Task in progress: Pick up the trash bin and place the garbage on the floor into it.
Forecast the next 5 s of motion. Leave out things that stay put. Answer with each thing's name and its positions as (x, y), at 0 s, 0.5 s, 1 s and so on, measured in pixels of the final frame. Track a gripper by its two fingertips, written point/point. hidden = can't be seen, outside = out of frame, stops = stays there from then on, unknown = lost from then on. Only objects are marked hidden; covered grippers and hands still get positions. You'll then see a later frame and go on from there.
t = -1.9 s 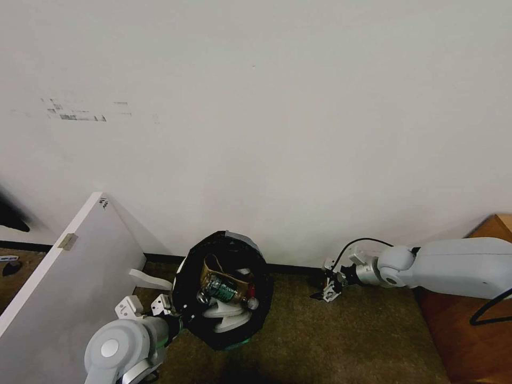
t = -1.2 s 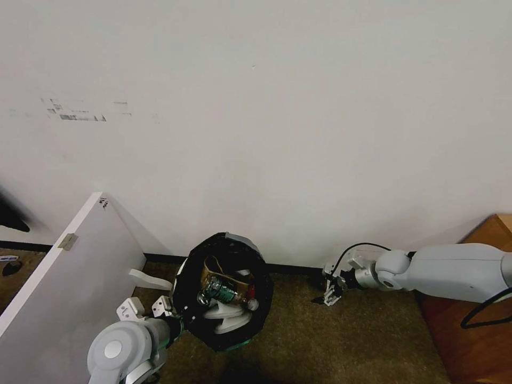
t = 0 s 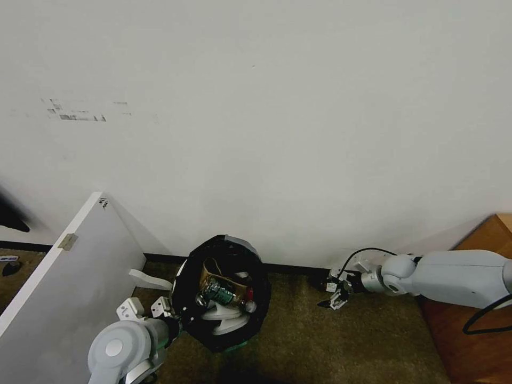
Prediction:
robot's right gripper: (326, 281)/(318, 304) (331, 281)/(323, 303) (335, 278)/(326, 300) (335, 271)/(327, 292) (339, 269)/(331, 290) (340, 268)/(332, 288) (341, 267)/(333, 288) (341, 269)/(334, 289) (342, 270)/(335, 291) (344, 272)/(338, 293) (350, 274)/(344, 295)

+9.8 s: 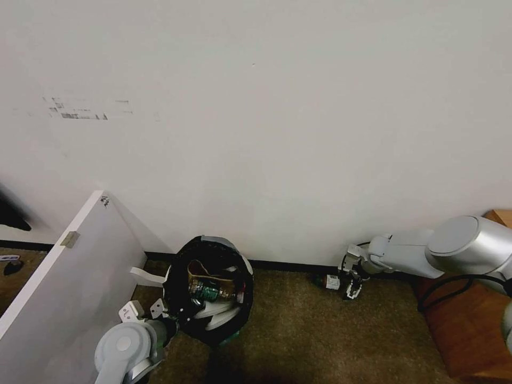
plastic bottle with green cap: (336, 285) (336, 284) (337, 281) (335, 281) (330, 285) (325, 288) (321, 291) (317, 294) (311, 296) (304, 298) (299, 298)
robot's left gripper: (194, 319)/(194, 319) (194, 318)/(194, 318) (196, 319)/(196, 319) (196, 320)/(196, 320) (195, 320)/(195, 320) (193, 319)/(194, 319) (192, 321)/(192, 320) (191, 321)/(191, 321) (190, 320)/(190, 320) (188, 318)/(189, 318) (182, 316)/(182, 316)
robot's right gripper: (345, 272)/(340, 294) (346, 273)/(341, 293) (343, 276)/(341, 286) (341, 279)/(340, 285) (336, 285)/(335, 291) (329, 290)/(328, 296) (326, 295)/(324, 301) (323, 299)/(321, 306) (316, 301)/(313, 307) (311, 301)/(309, 307) (302, 300)/(299, 306)

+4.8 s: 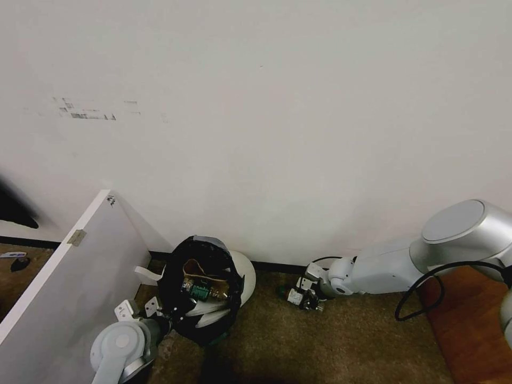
trash bin with black liner: (207, 290) (203, 290) (203, 290) (202, 293) (201, 295) (207, 306) (212, 309) (215, 310) (216, 310) (214, 313) (219, 316)
plastic bottle with green cap: (300, 298) (298, 297) (307, 290) (311, 289) (314, 287) (320, 285) (326, 280) (326, 281) (319, 278) (309, 274) (293, 269)
robot's left gripper: (185, 316)/(185, 316) (179, 316)/(179, 316) (178, 314)/(179, 314) (176, 319)/(176, 319) (176, 319)/(176, 319) (178, 323)/(178, 323) (181, 323)/(181, 323) (185, 323)/(185, 323) (186, 324)/(186, 324) (183, 329)/(184, 329) (188, 333)/(188, 333)
robot's right gripper: (304, 301)/(302, 307) (300, 298)/(298, 305) (307, 291)/(304, 297) (316, 290)/(313, 296) (317, 289)/(313, 295) (321, 287)/(317, 293) (326, 281)/(322, 287) (325, 283)/(320, 289) (318, 279)/(313, 286) (308, 274)/(303, 281) (290, 271)/(285, 279)

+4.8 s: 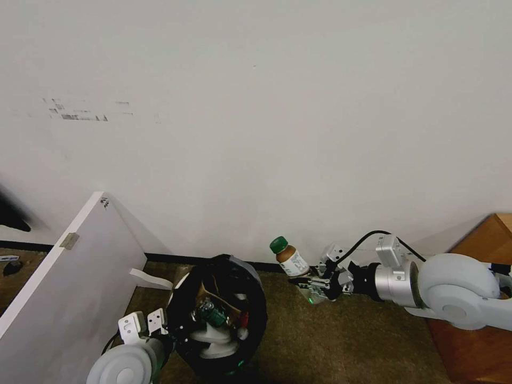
trash bin with black liner: (217, 315) (223, 317) (225, 322) (227, 323) (228, 325) (227, 325) (227, 325) (228, 324) stops
plastic bottle with green cap: (299, 270) (282, 267) (268, 265) (259, 270) (251, 274) (246, 271) (239, 275) (239, 287) (239, 293) (237, 293) (235, 295)
robot's left gripper: (186, 332)/(186, 332) (193, 332)/(193, 332) (193, 340)/(193, 340) (194, 342)/(194, 342) (196, 342)/(196, 342) (195, 342)/(195, 342) (194, 342)/(194, 342) (195, 340)/(195, 340) (196, 337)/(196, 337) stops
robot's right gripper: (297, 272)/(292, 279) (279, 270)/(275, 279) (267, 268)/(263, 278) (255, 279)/(252, 290) (252, 275)/(249, 287) (245, 273)/(242, 285) (238, 274)/(234, 288) (237, 291)/(234, 305) (240, 294)/(238, 308) (238, 295)/(235, 309) (236, 292)/(233, 309)

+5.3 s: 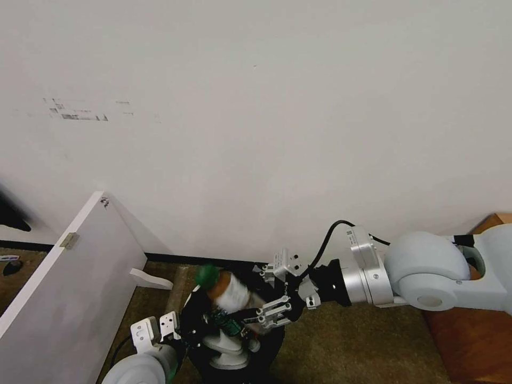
plastic bottle with green cap: (234, 298) (230, 332) (229, 339) (229, 339) (228, 339) (226, 339) (225, 340) (225, 342) (226, 343) (225, 342) (224, 339)
robot's left gripper: (197, 332)/(197, 332) (195, 332)/(195, 332) (194, 333)/(194, 333) (193, 333)/(194, 333) (194, 332)/(194, 332) (190, 333)/(190, 332) (187, 334)/(187, 334) (186, 333)/(186, 333) (188, 332)/(188, 332) (185, 331)/(186, 331) (185, 326)/(186, 326)
robot's right gripper: (238, 283)/(232, 316) (238, 277)/(230, 324) (236, 271)/(228, 318) (232, 259)/(222, 309) (233, 249)/(220, 303) (243, 241)/(228, 303) (292, 205)/(271, 253) (344, 214)/(318, 255) (374, 236)/(345, 277) (396, 245)/(360, 290) (424, 242)/(378, 282)

